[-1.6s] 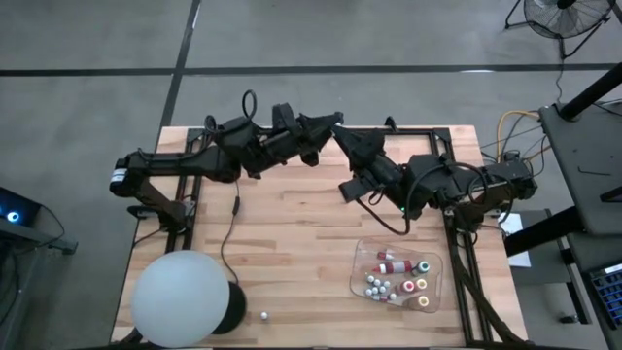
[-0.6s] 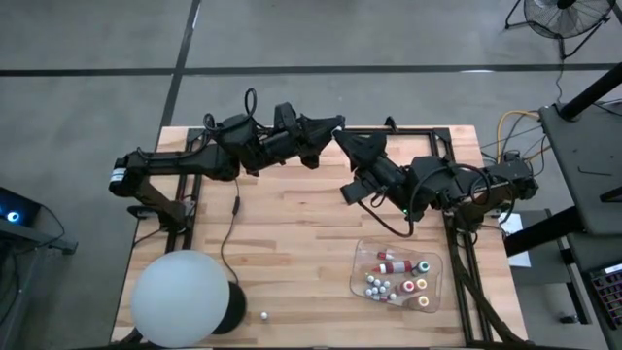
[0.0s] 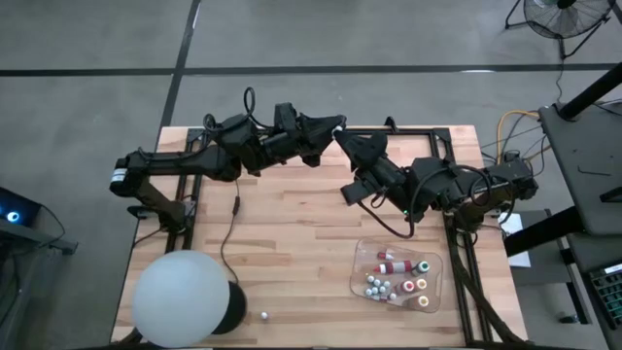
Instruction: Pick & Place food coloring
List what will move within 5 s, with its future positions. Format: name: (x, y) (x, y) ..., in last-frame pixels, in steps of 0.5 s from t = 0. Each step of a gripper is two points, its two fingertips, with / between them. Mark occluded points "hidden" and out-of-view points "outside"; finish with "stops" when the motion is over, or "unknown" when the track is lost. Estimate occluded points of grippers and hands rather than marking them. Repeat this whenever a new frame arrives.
small dark food coloring bottle with white cap: (338, 126) (345, 120) (351, 119) (350, 141) (349, 163) (348, 181) (348, 181) (348, 181) (348, 181) hidden (348, 181)
left gripper: (345, 117)/(345, 124) (344, 120)/(345, 127) (344, 126)/(345, 131) (345, 139)/(346, 143) (346, 151)/(346, 155) (346, 162)/(345, 166) (342, 163)/(338, 170) (338, 164)/(330, 174) (322, 170)/(312, 181) (289, 181)/(279, 192) (287, 194)/(278, 203)
right gripper: (339, 129)/(333, 134) (347, 123)/(341, 128) (355, 118)/(349, 122) (367, 112)/(361, 116) (378, 107)/(373, 111) (385, 105)/(380, 109) (370, 119)/(364, 123) (356, 133)/(348, 138) (343, 147)/(333, 154) (335, 163)/(320, 172) (334, 167)/(320, 175)

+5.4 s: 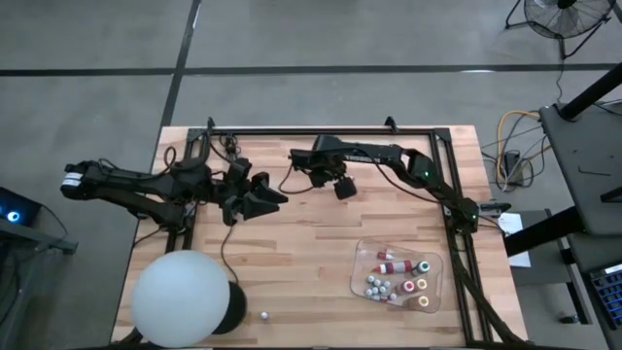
small dark food coloring bottle with white cap: (348, 181) (348, 181) (348, 181) (348, 181) (349, 182) (355, 186) stops
right gripper: (344, 173)/(330, 183) (348, 175)/(336, 186) (349, 176)/(338, 187) (349, 176)/(340, 187) (350, 178)/(342, 186) (347, 180)/(341, 185) (337, 171)/(330, 175) (350, 158)/(339, 163) (358, 164)/(346, 171) (363, 174)/(352, 184) (363, 178)/(354, 187)

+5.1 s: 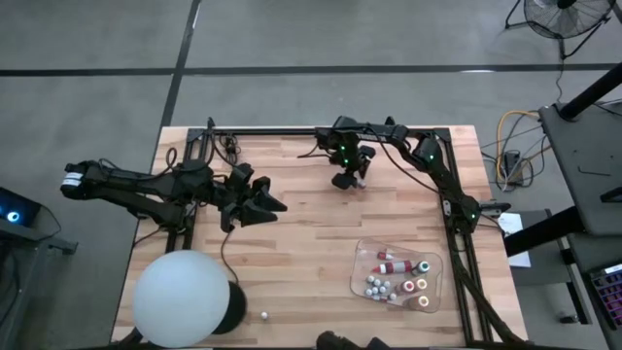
small dark food coloring bottle with white cap: (359, 185) (360, 184) (360, 182) (360, 181) hidden hidden hidden hidden hidden (372, 264) (372, 266)
left gripper: (287, 209)/(278, 218) (287, 209)/(278, 218) (287, 210)/(278, 218) (289, 210)/(280, 218) (293, 209)/(286, 217) (303, 214)/(297, 221) (311, 210)/(306, 219) stops
right gripper: (363, 178)/(355, 188) (362, 179)/(357, 185) (362, 177)/(356, 182) (366, 176)/(361, 181) (390, 182)/(386, 187) (394, 215)/(391, 222) (377, 245)/(376, 251) (367, 256)/(366, 262) stops

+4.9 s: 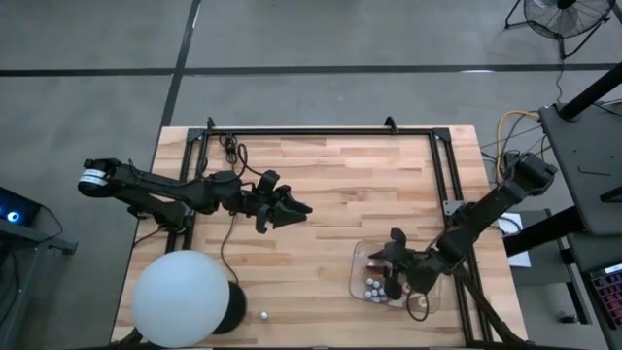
left gripper: (313, 210)/(307, 218) (313, 211)/(307, 220) (313, 218)/(311, 229) (320, 243)/(317, 252) (296, 262)/(304, 269) (276, 285)/(291, 294) (269, 297)/(283, 305) (269, 297)/(283, 306) (269, 298)/(282, 307) (266, 301)/(278, 309) (262, 304)/(274, 311)
right gripper: (367, 257)/(366, 267) (370, 247)/(369, 261) (370, 245)/(370, 260) (372, 256)/(375, 270) (382, 276)/(388, 290) stops

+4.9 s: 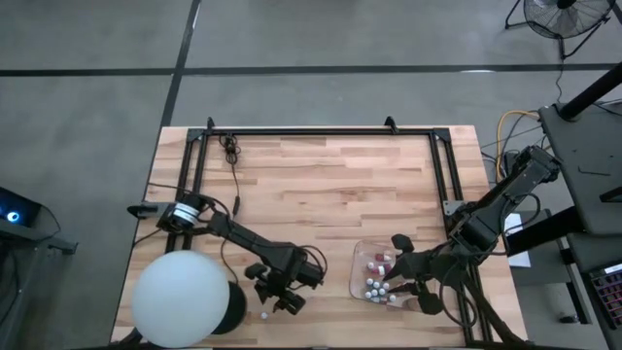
small white-capped food coloring bottle: (264, 316) (264, 316) (264, 316) (263, 316) (263, 316) (263, 316) (263, 316) (264, 316) (265, 315) (266, 315) (275, 309)
left gripper: (262, 303)/(274, 311) (261, 305)/(273, 313) (259, 307)/(272, 314) (258, 309)/(271, 316) (257, 312)/(270, 318) (257, 315)/(270, 321) (257, 317)/(269, 322) (259, 316)/(269, 321) (260, 315)/(269, 320) (262, 315)/(270, 318) (271, 308)/(279, 312)

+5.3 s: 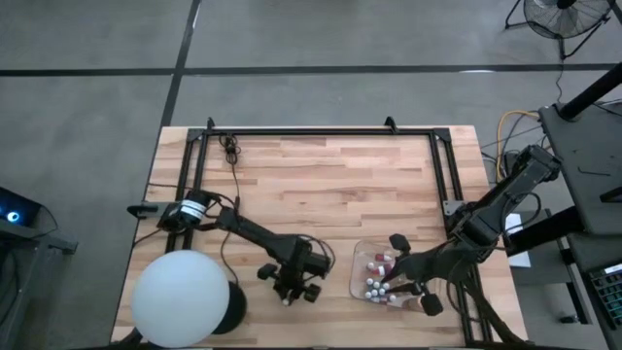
small white-capped food coloring bottle: (286, 301) (324, 269) hidden hidden hidden (391, 173) (392, 154) (387, 148) (382, 144) (378, 142) (377, 148)
left gripper: (282, 299)/(290, 303) (320, 268)/(327, 271) (335, 229)/(341, 231) (346, 200)/(351, 203) (366, 184)/(369, 189) (394, 170)/(393, 178) (397, 152)/(393, 161) (393, 145)/(389, 155) (387, 141)/(383, 151) (383, 139)/(378, 150) (382, 145)/(377, 155)
right gripper: (381, 281)/(387, 292) (390, 278)/(397, 289) (392, 269)/(398, 280) (385, 259)/(391, 270) (375, 236)/(376, 248) (363, 205)/(358, 222) (374, 173)/(368, 190) (382, 148)/(373, 161) (375, 148)/(366, 161) (370, 149)/(360, 161) (370, 153)/(360, 164)

